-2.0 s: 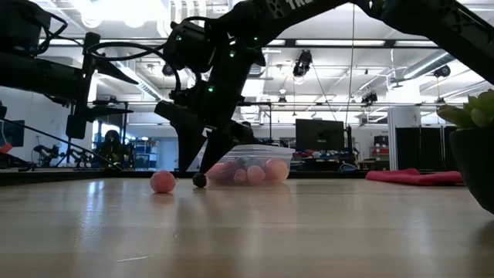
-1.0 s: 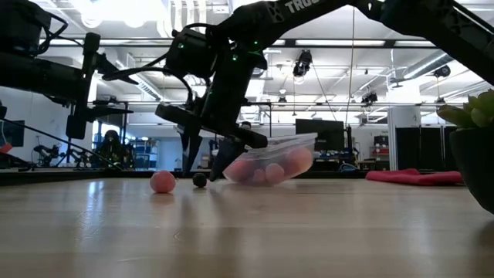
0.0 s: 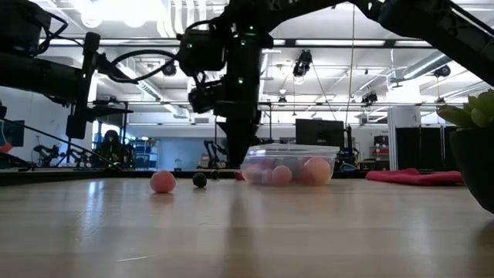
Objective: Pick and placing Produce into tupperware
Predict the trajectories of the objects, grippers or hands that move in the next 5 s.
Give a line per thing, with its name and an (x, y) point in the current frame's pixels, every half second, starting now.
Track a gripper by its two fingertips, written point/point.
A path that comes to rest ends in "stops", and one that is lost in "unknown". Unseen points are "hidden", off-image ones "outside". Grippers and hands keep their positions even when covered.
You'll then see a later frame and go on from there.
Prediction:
dark blackberry: (199, 180) (199, 180) (199, 180) (199, 180) (199, 180) (199, 180) (199, 180) (198, 180) (198, 180) (224, 129) (274, 142)
robot's right gripper: (235, 166)/(239, 164) (211, 157)/(206, 153) (190, 131)/(197, 132) (202, 168)/(203, 168) (194, 175)/(196, 173) (193, 178)/(197, 176) (203, 183)/(208, 181) (197, 182)/(201, 181) (197, 183)/(201, 182) (218, 135)/(222, 136) (277, 123)/(283, 122)

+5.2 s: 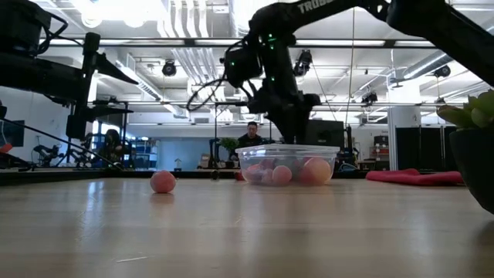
robot's right gripper: (291, 143)/(299, 141) (262, 108)/(276, 107) (249, 85)/(265, 88) (238, 140)/(254, 143) (235, 159)/(251, 162) (234, 170)/(251, 174) (234, 175)/(249, 179) (234, 175)/(246, 178) (235, 171)/(245, 174) (245, 139)/(254, 142) (269, 122)/(278, 123)

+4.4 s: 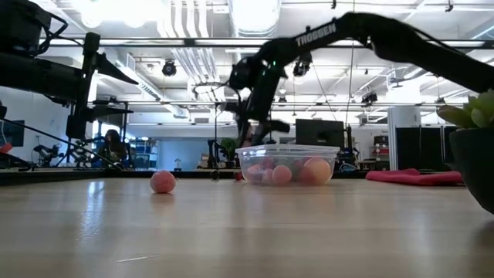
robot's right gripper: (238, 148)/(247, 151) (267, 117)/(275, 118) (274, 137)/(287, 136) (252, 129)/(269, 129) (229, 119)/(242, 120) (235, 145)/(250, 149) (234, 154)/(246, 157) (229, 161)/(243, 166) (228, 173)/(242, 177) (229, 176)/(241, 178) (228, 174)/(238, 177)

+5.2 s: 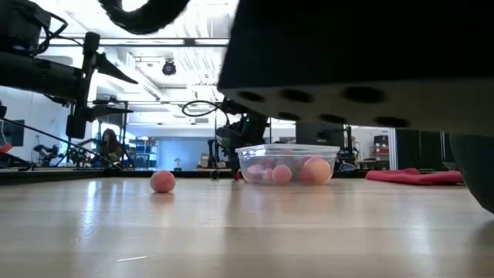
robot's right gripper: (233, 174)/(243, 176) (237, 174)/(247, 177) (226, 165)/(237, 169) (227, 165)/(237, 169) (232, 167)/(241, 171) (233, 168)/(244, 172) (234, 171)/(242, 175) (231, 170)/(239, 174) (231, 171)/(238, 174) (233, 171)/(241, 174) (237, 172)/(240, 173)

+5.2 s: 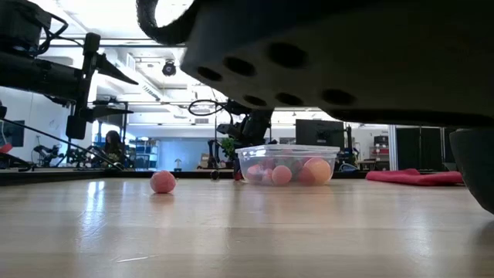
clear plastic container: (287, 164) (287, 164) (287, 164) (287, 164) (296, 164) (311, 164) stops
small red berry: (239, 176) (247, 176) (255, 176) (256, 176) (259, 176) (263, 177) (262, 177) (261, 177) (261, 177) (261, 177) (261, 172)
robot's right gripper: (236, 171)/(239, 173) (234, 163)/(237, 164) (251, 124)/(254, 126) (264, 107)/(267, 108) (254, 152)/(267, 154) (261, 156)/(271, 158) (256, 172)/(267, 173) (256, 174)/(266, 174) (258, 174)/(264, 174) stops

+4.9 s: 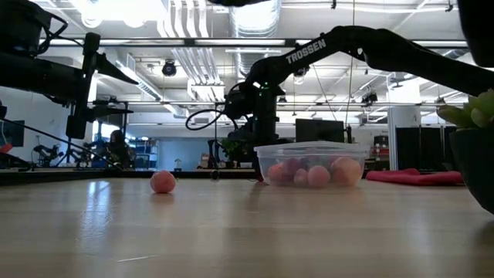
small red berry: (261, 177) (261, 151) (267, 146) (277, 154) (288, 161) (292, 164) stops
robot's left gripper: (133, 111)/(138, 86) (133, 111)/(138, 86) (133, 111)/(138, 86) (133, 111)/(138, 86) (133, 111)/(138, 86) (133, 111)/(138, 86) (132, 112)/(138, 87) (139, 76)/(137, 49) (140, 20)/outside (150, 48)/(140, 29) (169, 42)/(149, 32)
robot's right gripper: (259, 177)/(262, 177) (258, 167)/(261, 167) (270, 106)/(272, 107) (292, 132)/(298, 133) (259, 125)/(271, 128) (227, 88)/(236, 96) outside/(246, 13) outside outside (338, 22)/(343, 42) outside

